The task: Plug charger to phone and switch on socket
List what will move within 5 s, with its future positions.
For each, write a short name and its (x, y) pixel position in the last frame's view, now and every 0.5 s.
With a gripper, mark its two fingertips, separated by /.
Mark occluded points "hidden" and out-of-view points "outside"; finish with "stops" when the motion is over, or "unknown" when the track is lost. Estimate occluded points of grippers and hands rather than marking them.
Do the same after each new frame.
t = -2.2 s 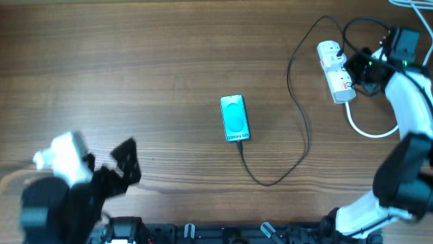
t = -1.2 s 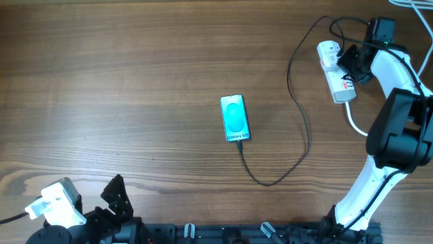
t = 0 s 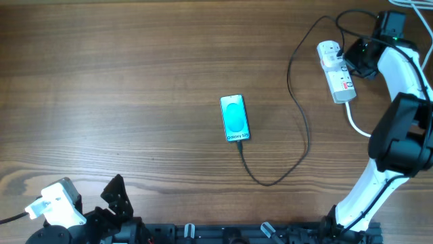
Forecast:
robot's left gripper: (80, 193)/(119, 176) (80, 193)/(119, 176) (80, 193)/(119, 176) (80, 193)/(119, 176) (80, 193)/(119, 176) (80, 193)/(119, 176) (80, 193)/(119, 176) (77, 174)/(116, 161) (94, 101)/(128, 99) (123, 139)/(148, 126) (126, 159)/(150, 143)
robot's right gripper: (353, 63)/(353, 63) (346, 66)/(347, 66) (344, 70)/(344, 70) (357, 63)/(357, 63) (348, 68)/(348, 68) (345, 67)/(345, 67) (340, 73)/(341, 73) (396, 44)/(397, 44) (399, 63)/(399, 63) (400, 68)/(400, 68) (389, 174)/(400, 179)

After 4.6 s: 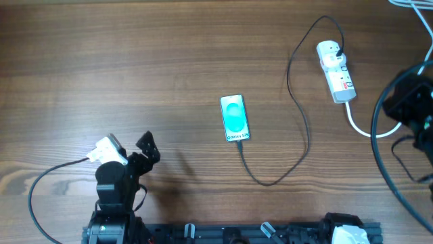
robot's left gripper: (124, 147)/(148, 133) (126, 159)/(150, 143) (126, 159)/(150, 143) (126, 159)/(150, 143) (126, 159)/(150, 143) (126, 159)/(150, 143) (126, 159)/(150, 143) (126, 159)/(150, 143) (113, 133)/(142, 125) (123, 130)/(156, 129) (123, 130)/(156, 129)
robot's right gripper: (401, 74)/(402, 75) (375, 182)/(416, 198) (377, 180)/(410, 203) (381, 231)/(422, 238) (373, 218)/(423, 214) (321, 122)/(349, 117) (323, 121)/(348, 127) stops

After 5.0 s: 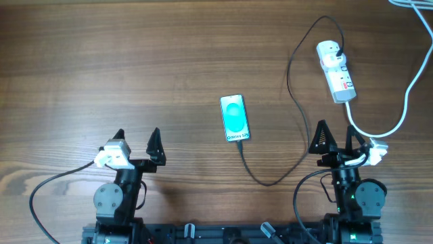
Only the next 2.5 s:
robot's right gripper: (322, 121)/(349, 126) (322, 121)/(349, 126) (322, 121)/(349, 126) (310, 125)/(346, 123) stops

